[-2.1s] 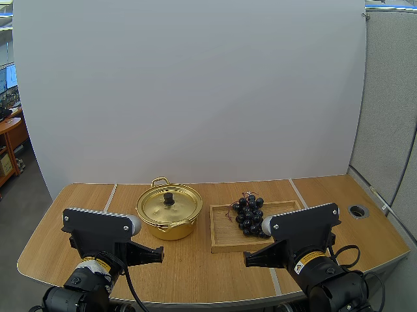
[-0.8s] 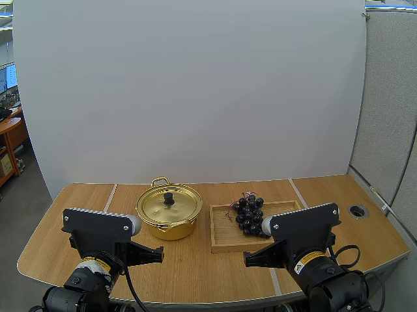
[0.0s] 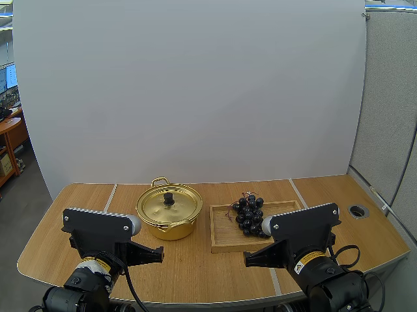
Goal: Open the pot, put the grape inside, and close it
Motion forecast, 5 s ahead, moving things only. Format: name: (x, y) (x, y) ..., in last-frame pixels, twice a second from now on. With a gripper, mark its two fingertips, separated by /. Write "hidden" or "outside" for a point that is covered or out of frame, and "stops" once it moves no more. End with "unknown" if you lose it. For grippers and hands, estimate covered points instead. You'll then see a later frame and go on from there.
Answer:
left gripper: (121, 217)/(125, 217) (121, 217)/(125, 217) (109, 182)/(113, 182) (97, 147)/(102, 147) (85, 112)/(90, 112) (93, 128)/(100, 128) (102, 144)/(111, 144) (114, 158)/(124, 160) (132, 171)/(142, 177) (148, 176)/(159, 184) (163, 177)/(177, 184)
right gripper: (278, 220)/(281, 220) (278, 220)/(281, 220) (287, 201)/(291, 200) (297, 181)/(301, 180) (306, 161)/(311, 160) (296, 175)/(306, 174) (287, 190)/(300, 188) (279, 198)/(299, 196) (274, 199)/(306, 195) stops

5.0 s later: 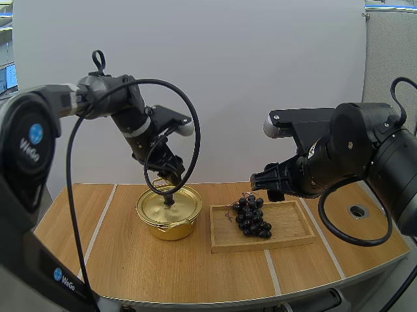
gold pot lid with black knob: (169, 204) (169, 204) (169, 204) (168, 202) (160, 155) (145, 45) hidden hidden hidden hidden hidden
left gripper: (163, 177)/(177, 184) (164, 190)/(178, 198) (165, 197)/(175, 204) (165, 196)/(172, 200) (157, 150)/(164, 153) (140, 43)/(147, 46) outside outside outside outside outside
right gripper: (272, 199)/(309, 195) (272, 199)/(309, 195) (272, 199)/(309, 195) (272, 199)/(309, 195) (272, 199)/(309, 195) (272, 199)/(309, 195) (265, 197)/(300, 194) (251, 198)/(283, 195) (246, 205)/(276, 203) (240, 212)/(269, 210) (236, 220)/(263, 217)

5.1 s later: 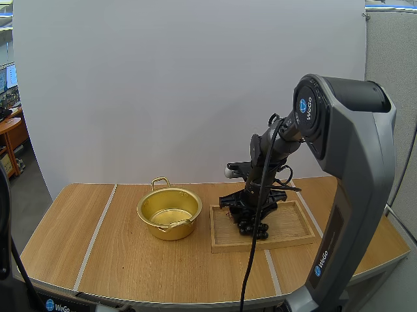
bunch of dark grapes: (248, 218) (252, 218) (241, 197) (220, 176) (178, 181) (175, 198) (174, 208) stops
right gripper: (235, 221)/(262, 218) (244, 222)/(255, 220) (233, 200)/(243, 198) (212, 179)/(222, 177) (171, 185)/(181, 181) (168, 202)/(177, 198) (167, 212)/(177, 209) (165, 205)/(180, 201) (163, 186)/(185, 179) (161, 166)/(190, 157) (179, 157)/(210, 148)

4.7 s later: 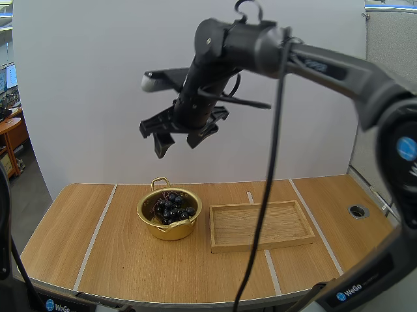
gold pot lid with black knob: hidden hidden hidden hidden hidden hidden hidden (166, 135) (169, 171) (169, 194) (170, 193)
left gripper: outside outside outside outside outside outside outside (162, 130)/(169, 134) (166, 165)/(173, 168) (166, 190)/(172, 194) (166, 188)/(173, 191)
right gripper: (160, 157)/(192, 147) (196, 157)/(225, 149) (235, 156)/(260, 153) (256, 172)/(280, 174) (257, 176)/(280, 179) (257, 183)/(280, 186) (257, 189)/(280, 193) (257, 195)/(280, 198) stops

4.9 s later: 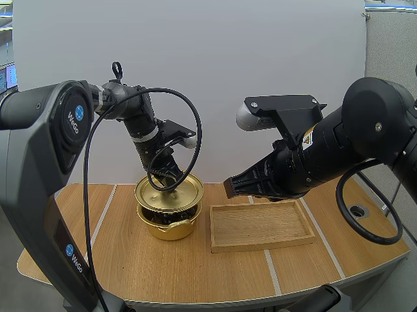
gold pot lid with black knob: (169, 192) (172, 197) (173, 201) (172, 203) stops
left gripper: (166, 187)/(173, 190) (168, 192)/(174, 196) (169, 197)/(175, 200) (168, 199)/(174, 203) (166, 200)/(175, 208) (162, 187)/(176, 202) (150, 137)/(164, 150) (119, 94)/(130, 105) (89, 52)/(96, 59) (57, 33)/(62, 38) (44, 93)/(50, 95)
right gripper: (257, 195)/(280, 198) (258, 195)/(281, 198) (259, 194)/(282, 198) (259, 194)/(282, 198) (259, 194)/(282, 198) (259, 194)/(282, 198) (261, 193)/(284, 195) (269, 184)/(290, 182) (277, 176)/(297, 169) (289, 160)/(305, 151) (305, 127)/(311, 125)

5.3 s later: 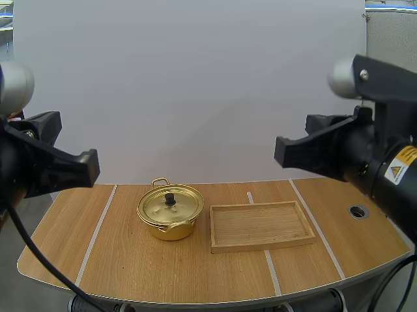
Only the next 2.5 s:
left gripper: (54, 114)/(59, 115) (76, 138)/(81, 139) (106, 177)/(111, 178) (111, 197)/(116, 198) (115, 216)/(120, 216) (115, 216)/(120, 216)
right gripper: (307, 119)/(312, 117) (292, 132)/(297, 131) (276, 187)/(281, 186) (278, 207)/(282, 206) (278, 220)/(281, 220) (278, 220)/(281, 220)

